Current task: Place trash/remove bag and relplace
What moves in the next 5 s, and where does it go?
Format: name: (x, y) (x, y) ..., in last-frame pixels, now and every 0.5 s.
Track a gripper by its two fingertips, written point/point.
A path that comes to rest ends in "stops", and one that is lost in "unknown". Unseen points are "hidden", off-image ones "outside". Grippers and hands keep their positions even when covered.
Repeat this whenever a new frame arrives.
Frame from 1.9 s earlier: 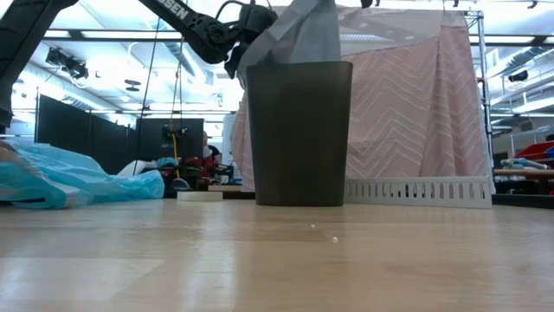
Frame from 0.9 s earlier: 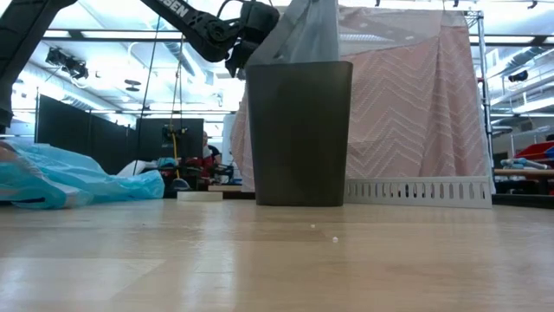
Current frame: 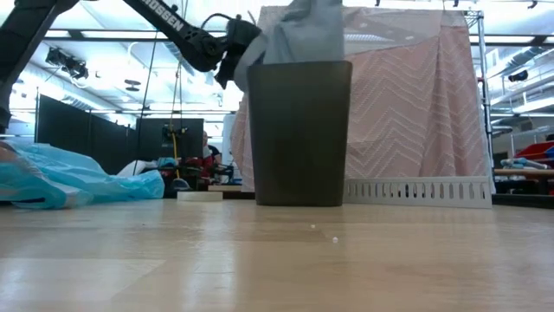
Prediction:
dark trash bin: (299, 132) (290, 133) (276, 136) (273, 137) (269, 137) (264, 136) stops
translucent grey trash bag: (298, 59) (293, 60) (285, 59) (287, 58) (283, 52) (273, 46) (265, 42) (269, 38) (287, 52) (303, 66) (287, 59)
robot's left gripper: (321, 70)/(321, 69) (308, 73)/(308, 73) (311, 67)/(311, 66) outside (281, 54)/(281, 53) outside outside outside outside outside (240, 58)/(240, 57)
robot's right gripper: outside outside outside outside outside outside outside outside (376, 2)/(376, 2) (371, 10)/(371, 10) outside

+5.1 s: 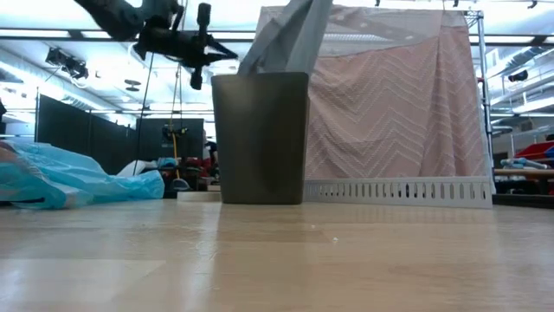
dark trash bin: (261, 136) (261, 136) (261, 136) (261, 136) (266, 136) (271, 135) (275, 134) stops
translucent grey trash bag: (283, 57) (286, 57) (283, 55) (282, 55) (285, 53) (288, 51) (288, 48) (287, 43) (298, 51) (289, 58) (280, 74)
robot's left gripper: (239, 55)/(240, 54) (244, 42)/(244, 41) (250, 26)/(249, 25) (249, 34)/(249, 34) (252, 56)/(249, 46) (268, 53)/(262, 37) (254, 27)/(253, 26) outside outside outside outside
robot's right gripper: outside outside outside outside outside outside outside outside outside (326, 37)/(326, 37) (326, 39)/(326, 39)

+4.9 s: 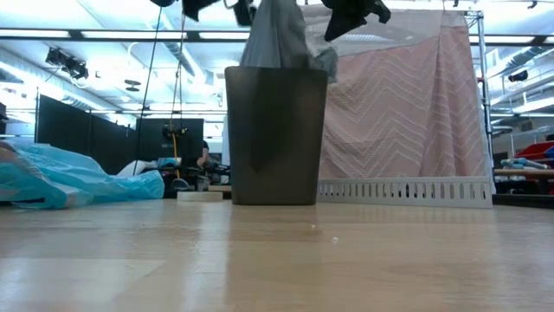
translucent grey trash bag: (281, 72) (277, 83) (274, 79) (270, 70) (265, 68) (260, 67) (255, 67) (252, 67) stops
robot's left gripper: outside (274, 18)/(274, 18) (261, 15)/(261, 15) outside outside (174, 21)/(175, 21) (183, 10)/(185, 9) outside outside (192, 7)/(197, 5) (196, 19)/(201, 16)
robot's right gripper: (326, 40)/(326, 40) (325, 39)/(325, 39) (325, 43)/(325, 43) (324, 43)/(324, 43) (320, 45)/(320, 45) (316, 45)/(316, 45) (314, 44)/(314, 44) (311, 46)/(311, 46) (304, 56)/(304, 56) (297, 47)/(297, 47) (296, 44)/(296, 44)

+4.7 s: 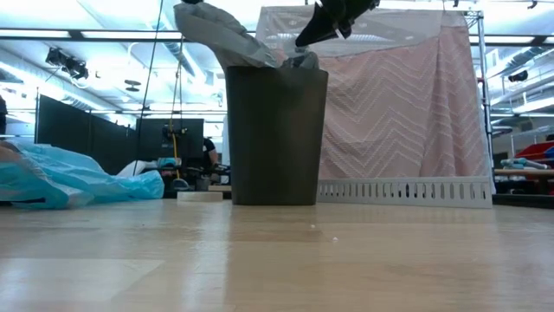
translucent grey trash bag: (250, 67) (250, 67) (249, 67) (249, 68) (250, 68) (250, 68) (250, 68) (250, 68) (250, 68) (252, 66) (265, 58)
robot's left gripper: (196, 12)/(201, 8) (198, 9)/(203, 4) (201, 15)/(207, 11) (193, 25)/(194, 25) (199, 7)/(200, 7) (195, 25)/(199, 22) (198, 27)/(204, 23) (197, 28)/(203, 25) (199, 41)/(204, 37) (206, 14)/(206, 14) outside
robot's right gripper: (296, 45)/(296, 45) (296, 44)/(296, 44) (295, 43)/(295, 43) (294, 42)/(294, 42) (292, 38)/(292, 38) (291, 36)/(291, 36) (291, 36)/(291, 36) (290, 35)/(290, 35) (290, 35)/(290, 35) (290, 35)/(290, 35) (283, 7)/(283, 7)

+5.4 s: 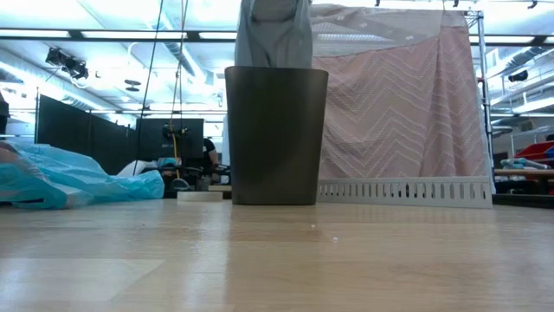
translucent grey trash bag: (274, 49) (291, 49) (283, 50) (278, 51) (281, 49) (281, 47) (263, 51) (255, 52) (257, 49) stops
robot's left gripper: outside outside outside outside outside outside outside (274, 0)/(274, 0) outside outside outside

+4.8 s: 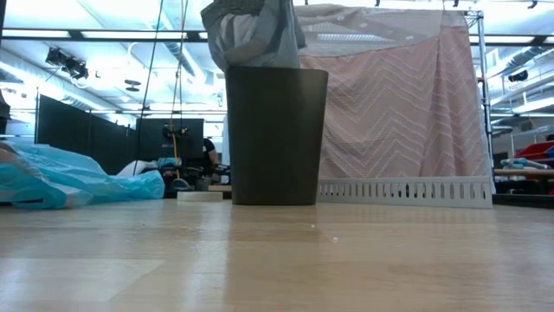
translucent grey trash bag: (258, 48) (263, 46) (267, 43) (269, 44) (270, 44) (268, 45) (264, 47) (260, 48) (258, 49) (271, 52) (268, 54)
robot's right gripper: outside (280, 6)/(280, 7) outside outside outside outside outside outside outside outside outside

